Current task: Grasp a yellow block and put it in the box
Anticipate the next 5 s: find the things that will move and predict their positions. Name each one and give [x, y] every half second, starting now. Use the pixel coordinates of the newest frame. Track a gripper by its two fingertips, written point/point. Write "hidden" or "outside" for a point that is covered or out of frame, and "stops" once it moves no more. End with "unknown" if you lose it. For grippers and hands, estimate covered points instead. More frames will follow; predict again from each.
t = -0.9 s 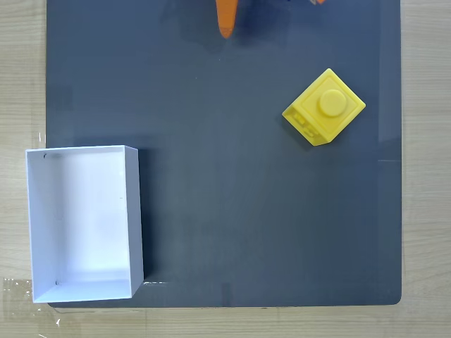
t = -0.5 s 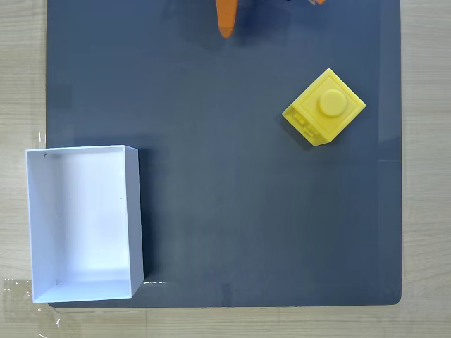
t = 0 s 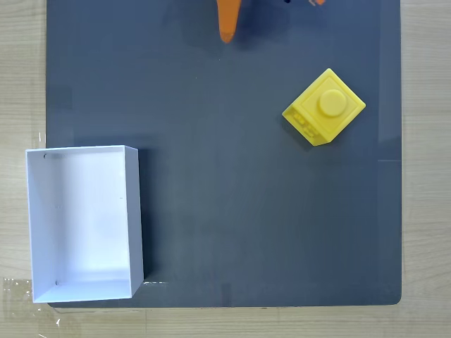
yellow block: [324, 108] [324, 108] [324, 108] [324, 108] [324, 108] [323, 106] [319, 105] [320, 123] [192, 179] [39, 237] [69, 227]
gripper: [226, 39]/[226, 40] [226, 51]/[228, 53] [273, 37]/[298, 63] [275, 59]/[337, 107] [293, 90]/[350, 129] [292, 96]/[337, 128] [295, 99]/[325, 120] [313, 117]/[350, 141] [178, 171]/[207, 215] [42, 210]/[33, 257] [69, 211]/[64, 251]

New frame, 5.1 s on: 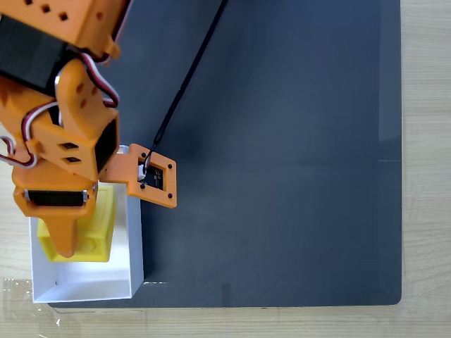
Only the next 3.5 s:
yellow block: [76, 224] [68, 231] [79, 239] stops
gripper: [74, 209]/[70, 248] [67, 215]/[61, 258] [73, 212]/[67, 270] [171, 69]/[171, 76] [227, 42]/[228, 48] [225, 33]/[225, 33] stops

